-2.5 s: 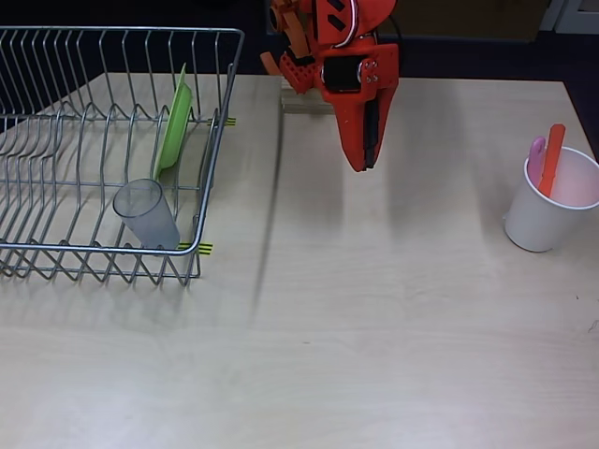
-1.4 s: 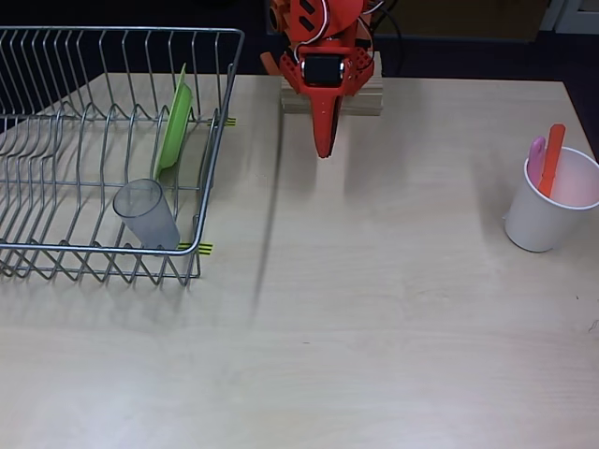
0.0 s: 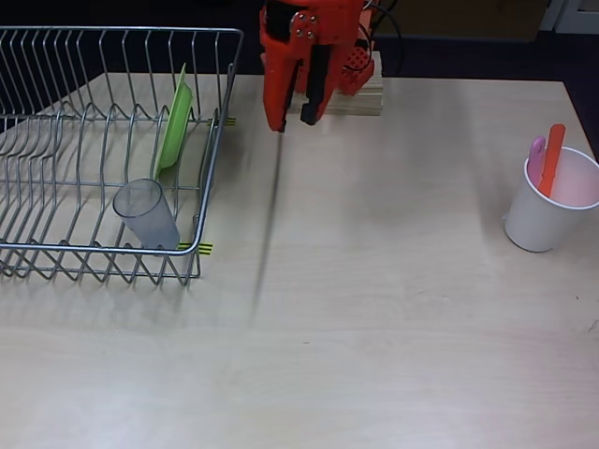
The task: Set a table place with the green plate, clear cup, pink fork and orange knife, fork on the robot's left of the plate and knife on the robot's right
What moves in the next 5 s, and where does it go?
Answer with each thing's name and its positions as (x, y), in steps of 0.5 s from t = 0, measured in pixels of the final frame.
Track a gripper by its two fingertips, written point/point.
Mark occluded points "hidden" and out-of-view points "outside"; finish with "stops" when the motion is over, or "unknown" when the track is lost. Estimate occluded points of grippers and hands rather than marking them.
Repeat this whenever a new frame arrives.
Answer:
green plate: (174, 126) (174, 126) (174, 126) (174, 126) (185, 127) (241, 148) (297, 168) (337, 203) (352, 242) (353, 241) (340, 234)
gripper: (311, 129)/(291, 133) (240, 104)/(208, 97) (219, 89)/(165, 73) (205, 114)/(167, 105) (196, 108)/(195, 108) (215, 49)/(214, 48) (316, 102)/(315, 102) (374, 209)/(373, 209) (408, 256)/(389, 255) (423, 264)/(378, 260) (420, 259)/(350, 253)

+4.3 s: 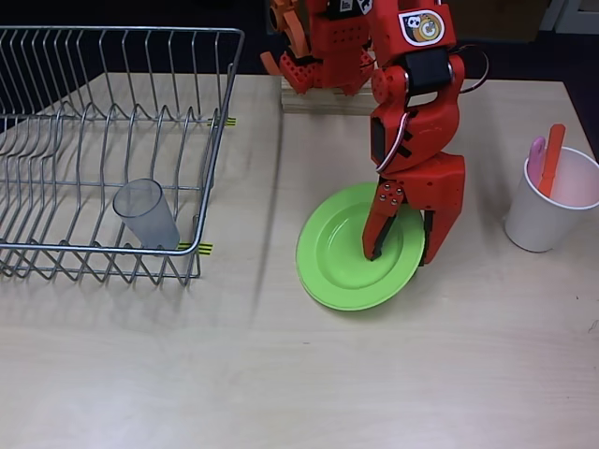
green plate: (360, 246) (342, 234) (338, 234) (337, 234) (337, 234) (337, 234) (337, 234) (345, 233) (360, 233) (368, 234) (370, 235)
gripper: (421, 267)/(389, 264) (418, 260)/(356, 253) (419, 254)/(359, 249) (428, 225)/(393, 224) (326, 181)/(296, 181) (298, 205)/(298, 205) (337, 239)/(337, 239) (375, 244)/(375, 244) (396, 243)/(396, 243) (405, 243)/(405, 243) (349, 196)/(349, 196)

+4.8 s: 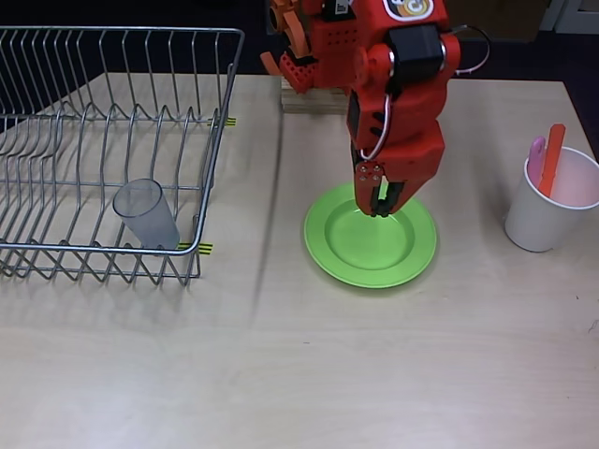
gripper: (391, 219)/(391, 219) (249, 166)/(242, 166) (146, 141)/(104, 149) (138, 163)/(111, 183) (146, 167)/(103, 206) (168, 169)/(119, 184) (171, 169)/(148, 186) (176, 159)/(137, 216) (174, 187)/(135, 245) (164, 197)/(129, 246) (159, 193)/(118, 249)

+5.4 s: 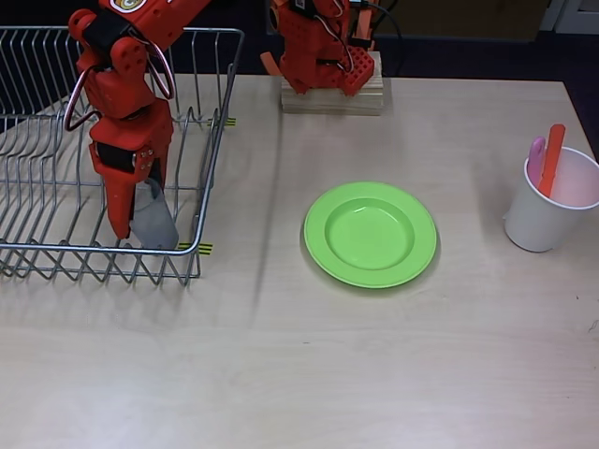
clear cup: (145, 213) (148, 189) (225, 187) (370, 282) (377, 301) (381, 311) stops
gripper: (155, 199)/(130, 231) (152, 179)/(130, 207) (218, 168)/(213, 190) (375, 268)/(374, 305) (376, 282)/(370, 323) (381, 281)/(372, 350) (383, 271)/(372, 348) (350, 194)/(344, 215) (397, 156)/(398, 157) (469, 116)/(513, 135) (504, 136)/(543, 152)

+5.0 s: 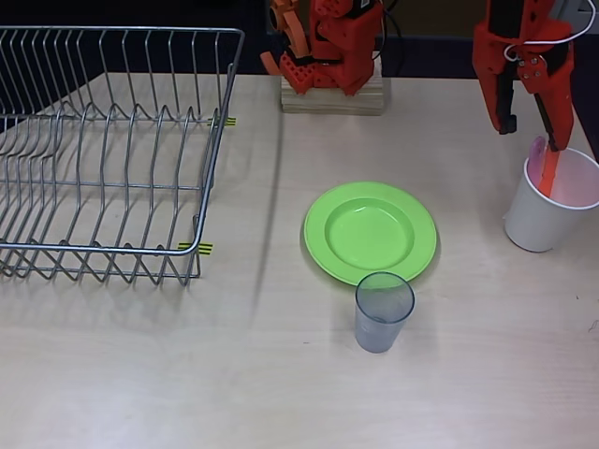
pink fork: (533, 184) (533, 184) (533, 183) (540, 171) (556, 142) (553, 143) (521, 189) (488, 235) (466, 254) (463, 249) (463, 249)
gripper: (504, 136)/(543, 152) (514, 146)/(541, 156) (527, 145)/(528, 145) (540, 138)/(540, 138) (553, 113)/(553, 113) (580, 72)/(580, 71) (499, 202)/(499, 202) (466, 224)/(466, 224) (463, 200)/(463, 200) (462, 197)/(462, 198) (467, 127)/(474, 132)

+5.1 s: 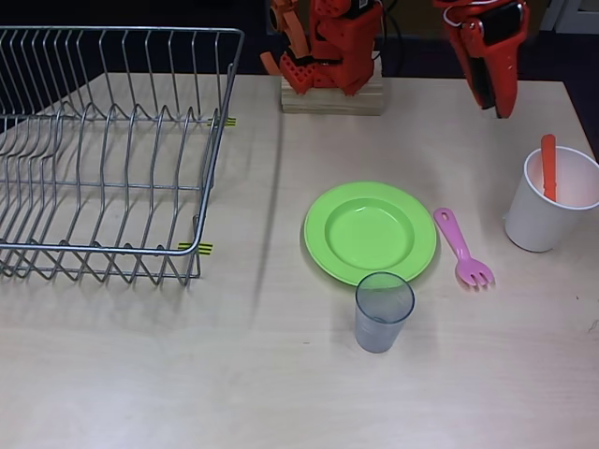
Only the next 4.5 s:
orange knife: (549, 184) (549, 184) (549, 184) (548, 184) (547, 185) (545, 185) (544, 185) (550, 176) (587, 134) (464, 135)
gripper: (487, 112)/(495, 117) (530, 127)/(554, 140) (546, 138)/(557, 144) (541, 141)/(562, 154) (536, 144)/(551, 153) (533, 149)/(541, 153) (531, 151)/(543, 158) (537, 147)/(538, 147) (581, 96)/(581, 96) (476, 71)/(476, 71)

